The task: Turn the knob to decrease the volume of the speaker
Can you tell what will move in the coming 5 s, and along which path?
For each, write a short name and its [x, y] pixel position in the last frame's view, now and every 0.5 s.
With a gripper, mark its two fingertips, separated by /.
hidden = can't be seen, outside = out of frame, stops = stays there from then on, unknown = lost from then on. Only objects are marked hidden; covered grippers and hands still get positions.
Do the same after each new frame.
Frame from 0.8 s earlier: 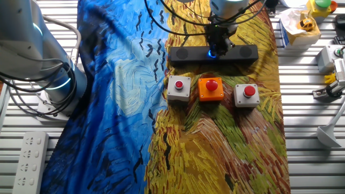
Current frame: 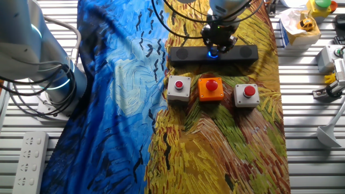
gripper: [211, 52]/[217, 55] [211, 53]/[217, 54] [211, 54]/[217, 53] [211, 55]/[217, 52] [211, 55]/[217, 52] [210, 55]/[219, 52] [207, 54]/[222, 52] [207, 52]/[223, 53] [208, 51]/[224, 55] [211, 49]/[225, 57] [213, 48]/[223, 58]

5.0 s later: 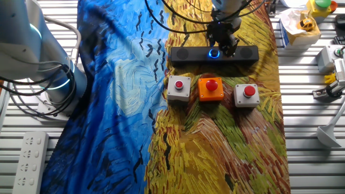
gripper: [213, 48]/[223, 58] [215, 46]/[222, 59] [215, 41]/[222, 59] [215, 44]/[222, 57] [216, 48]/[220, 55] [218, 50]/[219, 53] [217, 59]/[217, 59] [217, 75]/[217, 75] [217, 75]/[217, 75] [218, 87]/[218, 87] [223, 109]/[223, 109]

